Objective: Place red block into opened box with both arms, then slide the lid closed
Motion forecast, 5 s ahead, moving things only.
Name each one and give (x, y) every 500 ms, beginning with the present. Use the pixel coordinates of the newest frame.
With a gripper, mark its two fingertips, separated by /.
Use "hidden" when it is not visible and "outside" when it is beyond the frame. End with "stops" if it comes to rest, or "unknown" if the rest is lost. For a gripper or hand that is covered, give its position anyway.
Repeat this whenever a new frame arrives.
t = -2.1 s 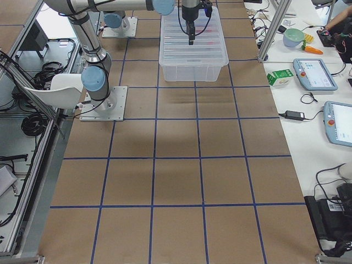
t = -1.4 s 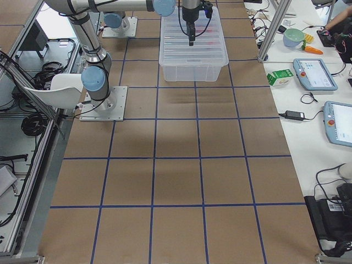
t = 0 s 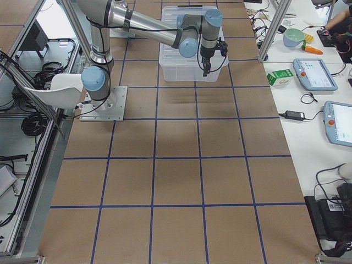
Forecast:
clear plastic box lid: (193, 35) (193, 38) (193, 41) (193, 45) (193, 50) (194, 54) (194, 56) stops
robot's left gripper: outside outside (196, 1)/(193, 6) (196, 7)/(193, 12) (194, 11)/(191, 16) (192, 15)/(191, 18) (195, 12)/(194, 14) outside outside (195, 9)/(195, 11) (191, 19)/(192, 21)
robot's right gripper: (203, 65)/(205, 76) (204, 68)/(206, 79) (205, 72)/(207, 84) (206, 78)/(208, 90) (206, 84)/(208, 97) (206, 88)/(207, 101) (205, 90)/(207, 104) (205, 93)/(206, 106) (205, 93)/(206, 106) (208, 84)/(209, 97) (199, 63)/(199, 76)

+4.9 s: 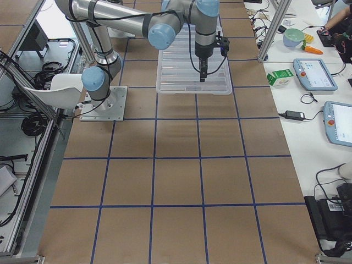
robot's left gripper: (192, 17)/(193, 19) (189, 22)/(190, 25) (190, 28)/(190, 31) (190, 32)/(190, 35) (189, 34)/(190, 36) (191, 29)/(192, 35) (195, 15)/(196, 22) outside/(194, 2) outside outside outside
robot's right gripper: (202, 68)/(202, 81) (195, 55)/(196, 68) (195, 41)/(194, 52) (194, 36)/(193, 47) (194, 36)/(194, 47) (195, 36)/(194, 47) (195, 37)/(194, 47) (195, 37)/(195, 47) (197, 38)/(197, 49) (198, 46)/(201, 57) (196, 63)/(201, 76)

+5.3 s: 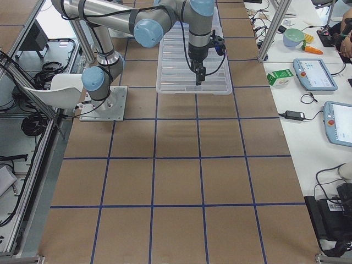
clear plastic box lid: (194, 58) (194, 58) (194, 58) (194, 55) (194, 50) (194, 44) (193, 39) (193, 36) stops
robot's right gripper: (194, 71)/(199, 85) (192, 88)/(195, 102) (190, 97)/(193, 111) (191, 97)/(192, 110) (192, 91)/(193, 105) (195, 79)/(194, 92) (195, 70)/(195, 82) (194, 65)/(195, 77) (198, 61)/(200, 73) (195, 47)/(196, 58) (189, 37)/(188, 48)

